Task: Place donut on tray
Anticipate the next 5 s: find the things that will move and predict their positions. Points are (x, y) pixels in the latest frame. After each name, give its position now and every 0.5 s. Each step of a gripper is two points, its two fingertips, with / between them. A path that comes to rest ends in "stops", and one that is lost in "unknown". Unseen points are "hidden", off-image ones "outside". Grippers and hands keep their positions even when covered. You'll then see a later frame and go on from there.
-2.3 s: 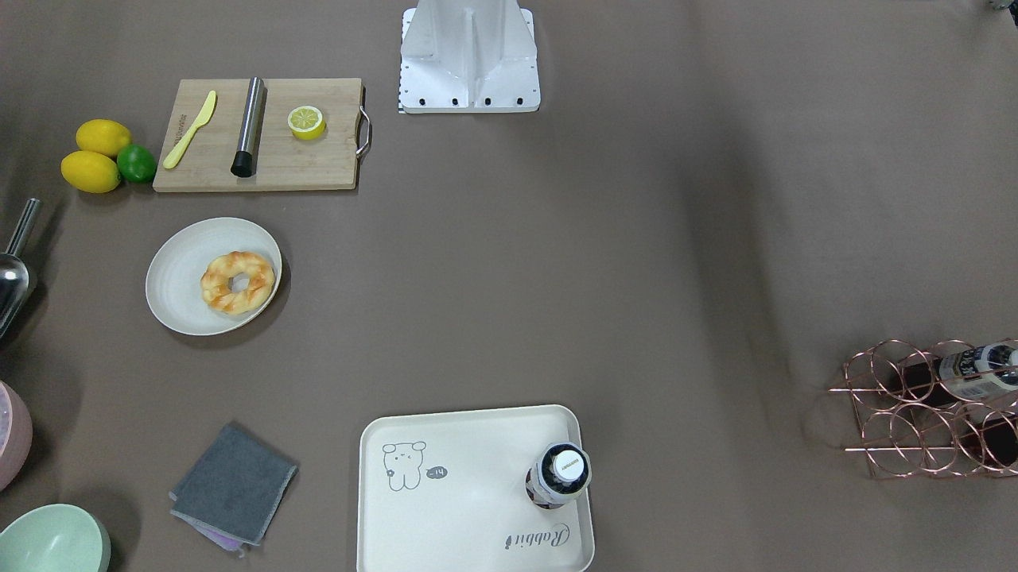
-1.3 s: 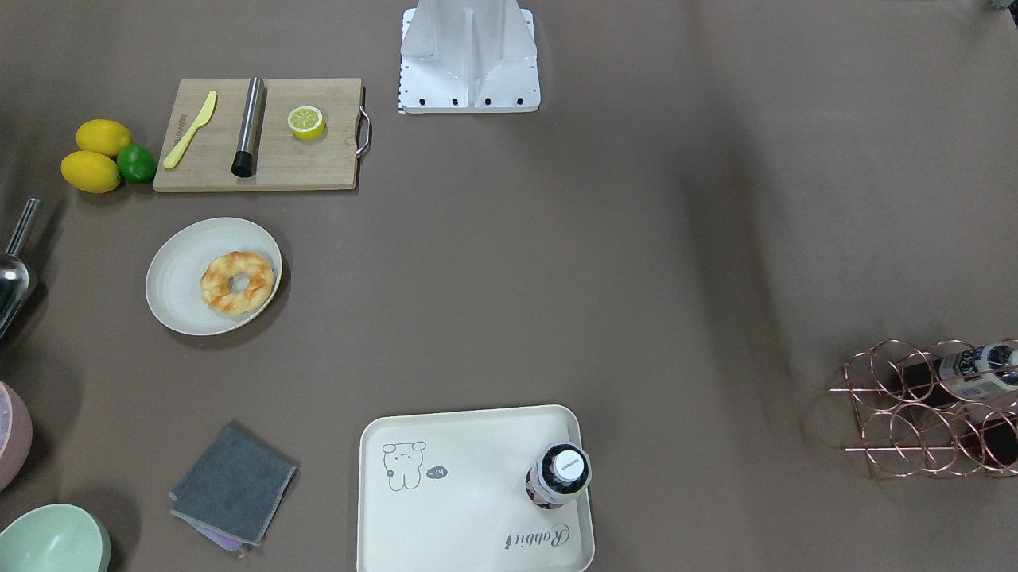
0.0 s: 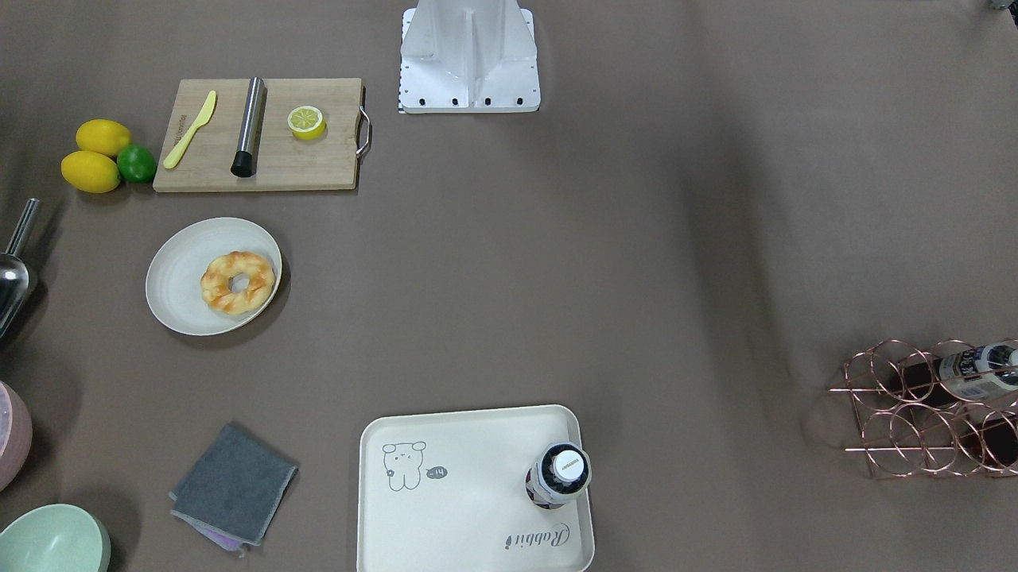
black robot gripper: outside outside outside outside outside outside outside (142, 264)/(137, 262) (155, 265)/(149, 264) (168, 266)/(161, 266) (174, 268)/(167, 268)

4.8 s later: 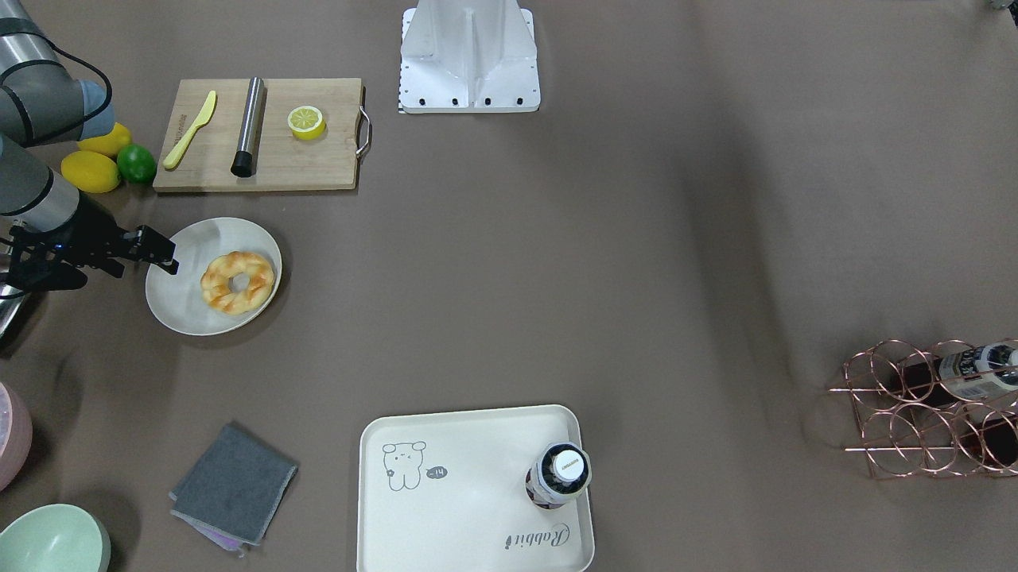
white round plate: (213, 276) (217, 276) (223, 278) (243, 292) (262, 306) (283, 324) (309, 361) (336, 399) (366, 438) (395, 468) (420, 486)
golden donut: (237, 283) (240, 284) (246, 286) (266, 300) (286, 314) (307, 332) (334, 370) (361, 409) (392, 449) (420, 481) (445, 499)
black robot gripper: (177, 267)/(169, 267) (170, 269)/(164, 269) (166, 273)/(163, 273) (184, 286)/(180, 286) (201, 299)/(197, 299) (220, 315)/(216, 315) (245, 349)/(241, 349) (271, 383)/(266, 383) (304, 415)/(299, 416) (336, 441)/(331, 443) (365, 461)/(359, 462)

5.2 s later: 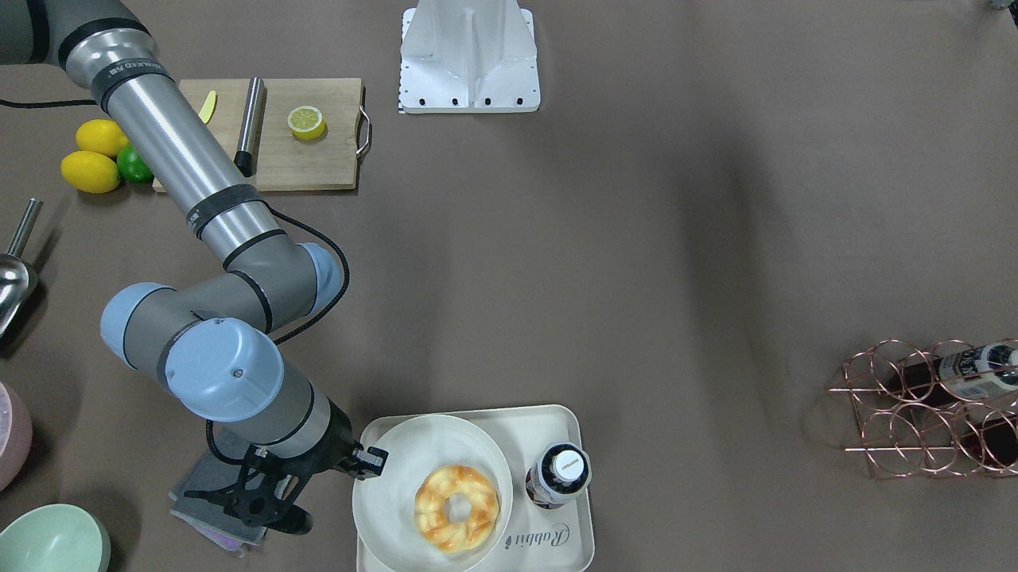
black robot gripper: (379, 470)/(372, 472) (387, 481)/(378, 478) (395, 491)/(384, 484) (341, 461)/(330, 455) (276, 424)/(266, 421) (211, 387)/(201, 387) (124, 324)/(116, 324) outside outside outside outside

